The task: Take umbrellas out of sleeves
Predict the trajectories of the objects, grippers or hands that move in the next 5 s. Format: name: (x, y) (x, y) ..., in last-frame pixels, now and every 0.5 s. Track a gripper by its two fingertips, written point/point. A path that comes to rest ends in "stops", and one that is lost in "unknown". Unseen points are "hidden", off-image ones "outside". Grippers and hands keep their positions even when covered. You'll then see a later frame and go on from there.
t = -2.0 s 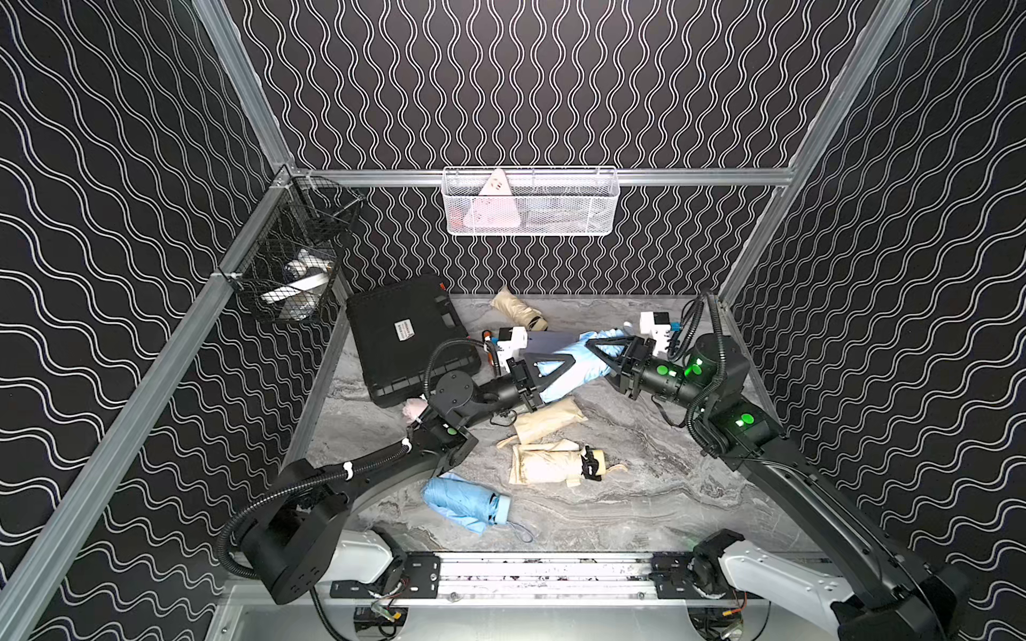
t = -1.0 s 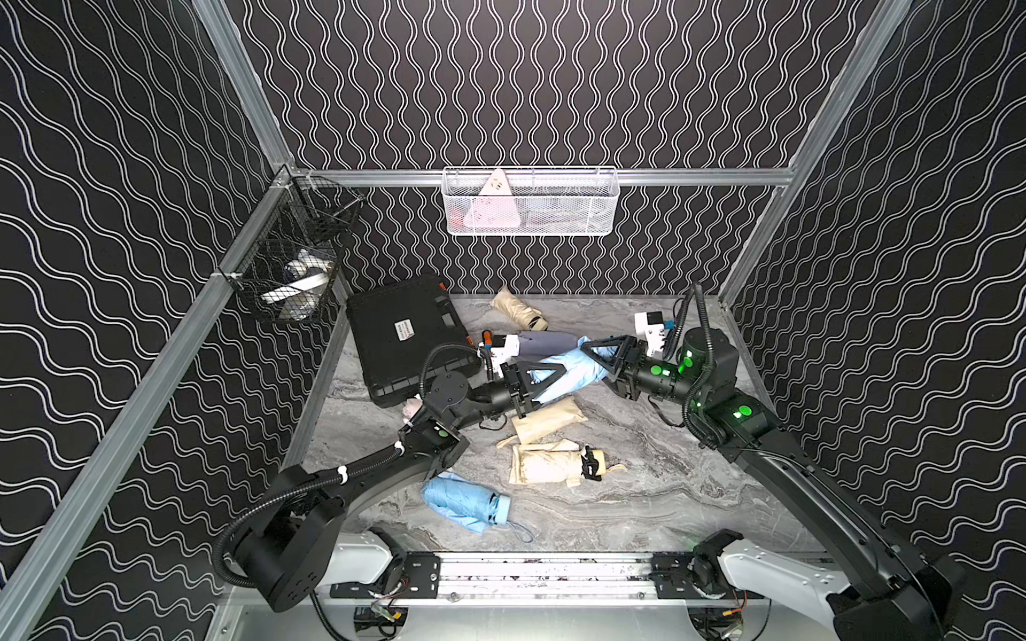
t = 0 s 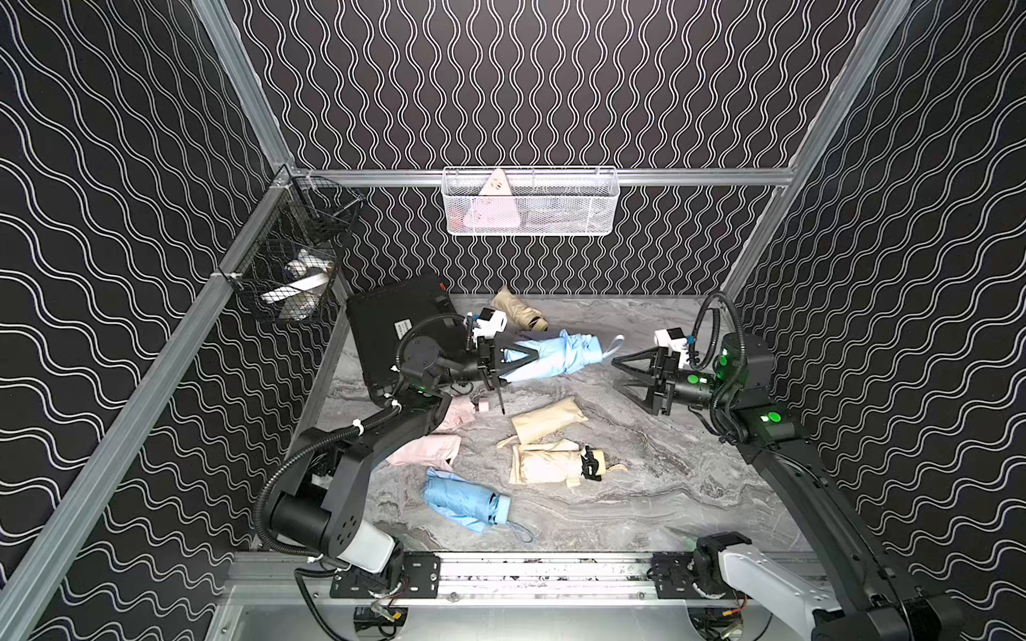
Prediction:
light blue folded umbrella: (555, 357) (556, 365) (561, 377) (563, 386) stops
light blue umbrella sleeve: (537, 361) (537, 367) (541, 377) (542, 386) (541, 390) stops
robot's left gripper: (539, 362)/(537, 356) (536, 369)/(534, 363) (540, 382)/(539, 377) (540, 389)/(541, 385) (540, 392)/(541, 388) (538, 394)/(539, 390) (538, 392)/(539, 388) (538, 392)/(540, 387) (532, 395)/(539, 385) (506, 396)/(524, 381) (504, 398)/(517, 390)
robot's right gripper: (614, 361)/(614, 383) (609, 354)/(609, 372) (594, 357)/(595, 373) (590, 369)/(592, 383) (593, 376)/(594, 389) (593, 384)/(593, 398) (591, 394)/(592, 404) stops

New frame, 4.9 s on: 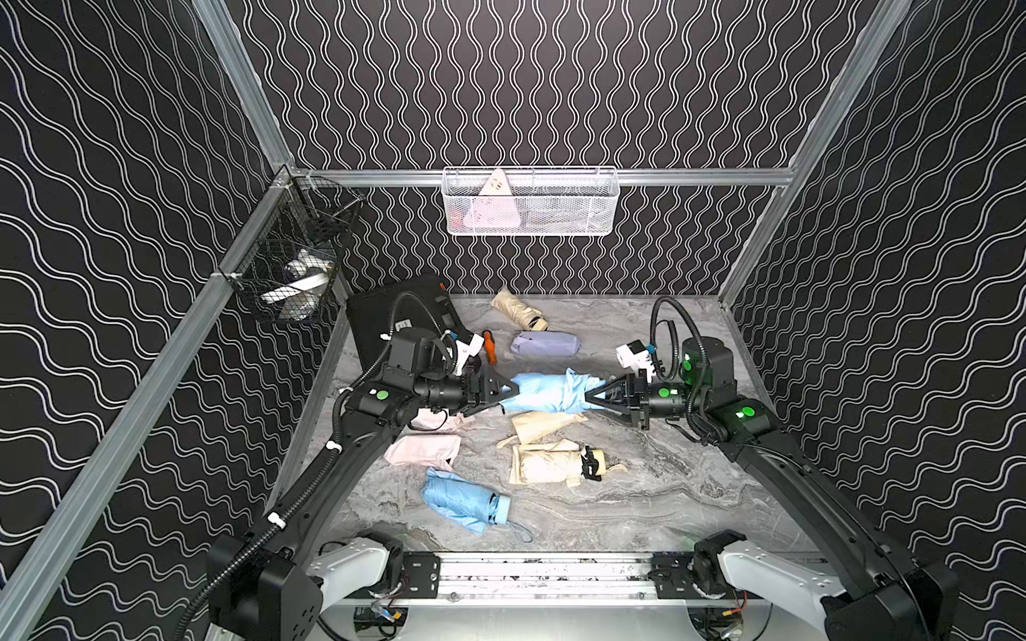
light blue folded umbrella: (559, 393) (566, 394) (573, 390) (585, 371) (588, 356) (580, 351) (570, 351) (561, 354) (551, 356) (546, 369) (545, 380)
light blue umbrella sleeve: (537, 393) (529, 394) (518, 394) (500, 396) (505, 399) (522, 389) (532, 383) (536, 384) stops
robot's left gripper: (503, 398)/(518, 389) (511, 397)/(512, 396) (488, 395)/(490, 395) (469, 398)/(471, 398) (479, 393)/(482, 392) (500, 386)/(501, 385) (511, 383)/(512, 382) (514, 388)/(516, 387) stops
robot's right gripper: (586, 397)/(588, 404) (587, 398)/(588, 405) (590, 399)/(593, 406) (612, 368)/(614, 376) (610, 362)/(611, 370) (600, 356)/(602, 364) (590, 352)/(592, 361) (578, 356)/(581, 364) (567, 355)/(570, 362) (559, 367)/(562, 374) (560, 380)/(564, 388)

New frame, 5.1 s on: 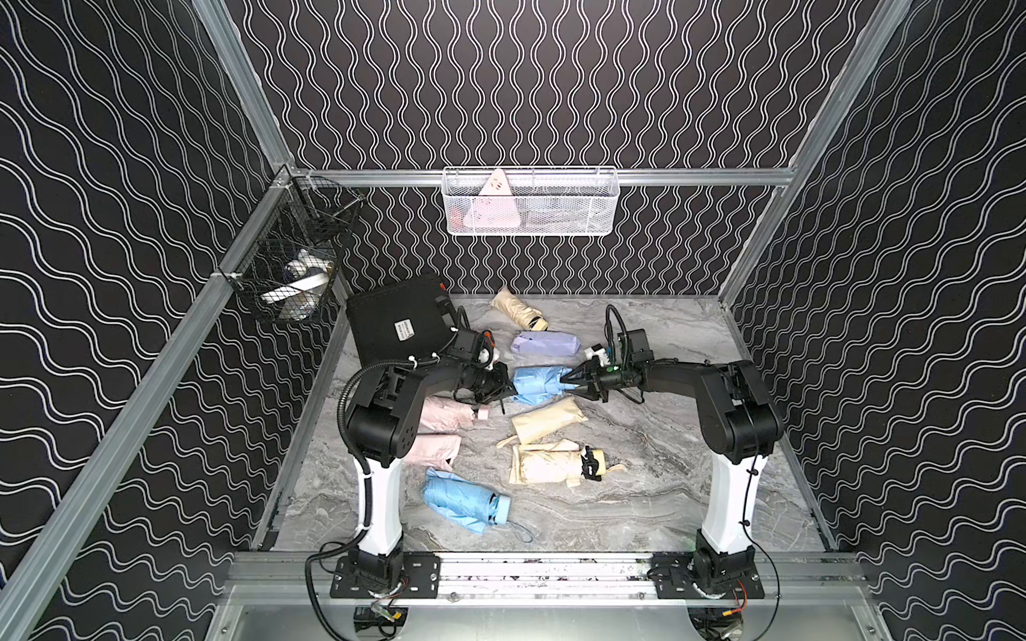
cream folded umbrella: (547, 421) (547, 421) (547, 421) (547, 421) (547, 421) (547, 421) (545, 417) (550, 400) (513, 396) (511, 402) (520, 404)
cream umbrella sleeve: (548, 420) (548, 420) (548, 420) (548, 420) (548, 420) (548, 420) (547, 415) (551, 399) (513, 393) (510, 399) (518, 401)
robot's left gripper: (516, 391)/(518, 390) (507, 391)/(521, 382) (503, 384)/(526, 377) (523, 407)/(550, 420) (526, 411)/(552, 430) (531, 415)/(557, 434) (539, 418)/(550, 426) (543, 399)/(557, 408) (508, 399)/(524, 394) (507, 409)/(518, 397) (521, 412)/(532, 398)
robot's right gripper: (560, 380)/(565, 390) (565, 377)/(575, 397) (581, 371)/(595, 391) (594, 355)/(608, 376) (601, 363)/(614, 386) (601, 371)/(614, 395) (601, 371)/(614, 395) (602, 369)/(615, 393) (572, 402)/(591, 420) (531, 438)/(553, 443) (520, 425)/(544, 427)

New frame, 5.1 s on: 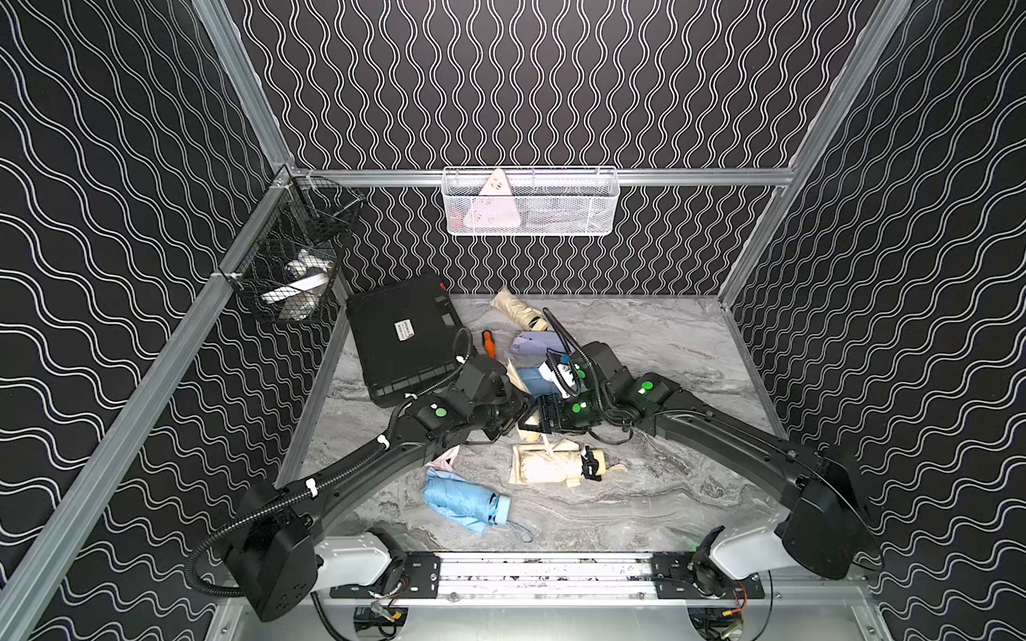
cream folded umbrella: (523, 404) (529, 404) (551, 402) (547, 406) (542, 410) (537, 413) (538, 401) (538, 389) (539, 379) stops
cream umbrella sleeve: (521, 401) (527, 401) (550, 399) (544, 403) (539, 407) (534, 410) (534, 398) (534, 386) (534, 376) stops
robot's left gripper: (522, 413)/(533, 400) (527, 414)/(538, 400) (509, 403)/(537, 379) (506, 394)/(521, 384) (514, 391)/(524, 382) (521, 385)/(523, 382) (515, 373)/(517, 366) (514, 359)/(515, 352) stops
robot's right gripper: (520, 425)/(542, 427) (528, 424)/(537, 425) (554, 417)/(561, 422) (559, 418)/(562, 424) (550, 429)/(552, 436) (549, 425)/(554, 438) (582, 403)/(593, 415) (572, 396)/(577, 407) (566, 389)/(571, 400) (559, 380)/(565, 393) (548, 380)/(554, 394)

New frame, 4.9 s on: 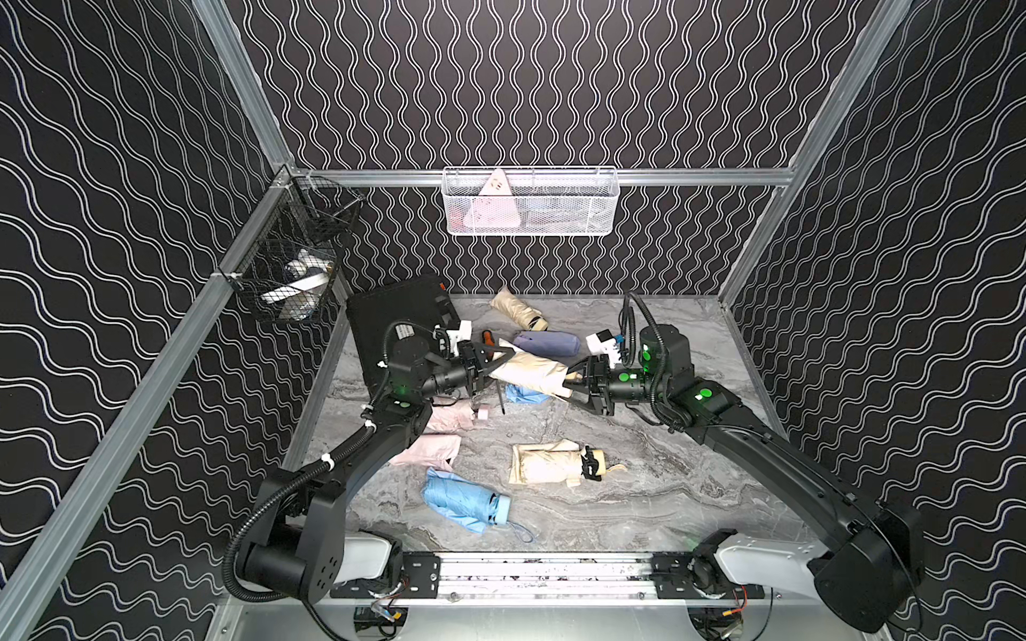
cream folded umbrella: (539, 377) (543, 377) (547, 378) (547, 388) (547, 394) (548, 394) (593, 381) (601, 359) (592, 365) (583, 377) (574, 390)
cream umbrella sleeve: (534, 373) (538, 375) (542, 377) (541, 387) (540, 395) (535, 395) (517, 398) (519, 400) (529, 408) (539, 416) (547, 423)
robot's left gripper: (513, 359)/(513, 352) (512, 358)/(512, 350) (508, 370)/(517, 347) (509, 397)/(527, 387) (508, 398)/(519, 390) (508, 395)/(509, 394) (486, 399)/(487, 398) (490, 402)/(491, 401) (521, 408)/(522, 407) (525, 422)/(526, 422) (520, 427)/(529, 422)
robot's right gripper: (550, 379)/(556, 393) (546, 379)/(549, 386) (564, 385)/(568, 393) (563, 396)/(567, 403) (565, 399)/(569, 407) (566, 400)/(571, 408) (603, 386)/(608, 394) (615, 364)/(619, 372) (600, 361)/(602, 370) (591, 374)/(594, 383) (584, 390)/(587, 399)

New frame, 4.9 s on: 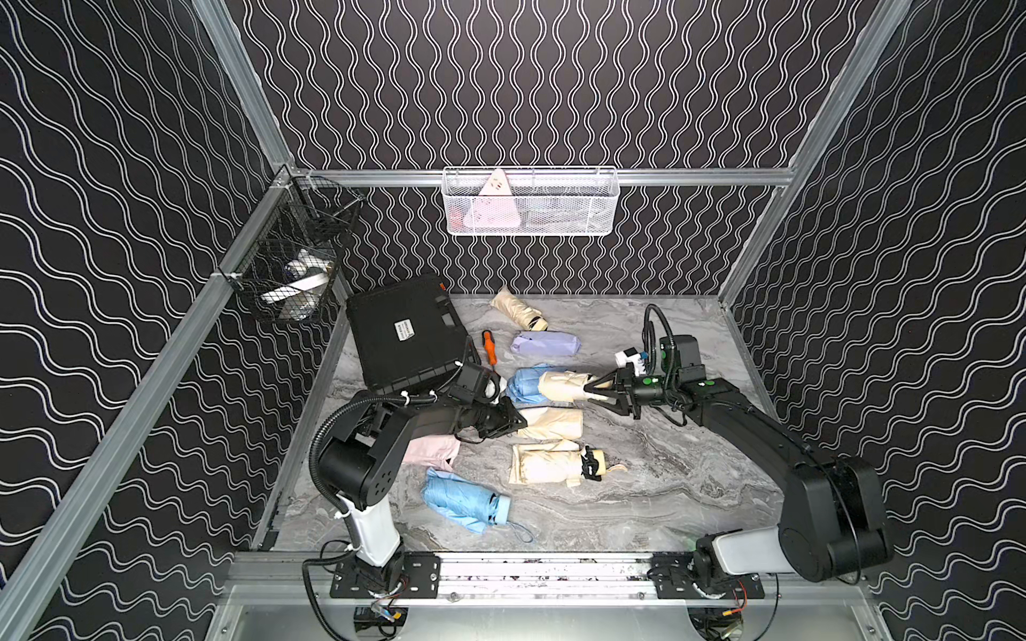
cream folded umbrella: (575, 388) (570, 396) (564, 405) (558, 413) (556, 417) (554, 421) (551, 425) (558, 423) (564, 423) stops
robot's left gripper: (521, 427)/(528, 423) (512, 418)/(527, 411) (482, 415)/(502, 409) (463, 435)/(485, 429) (456, 444)/(479, 439) (456, 447)/(479, 442) (461, 447)/(484, 442) (462, 446)/(489, 439) (463, 442)/(493, 434) (466, 443)/(496, 432) (472, 442)/(501, 430)
robot's right gripper: (585, 389)/(588, 398) (583, 390)/(586, 399) (580, 395)/(584, 404) (564, 410)/(568, 418) (563, 421)/(567, 429) (563, 423)/(575, 442) (563, 421)/(578, 441) (564, 413)/(585, 437) (574, 413)/(602, 435) (588, 405)/(621, 426) (585, 386)/(623, 398)

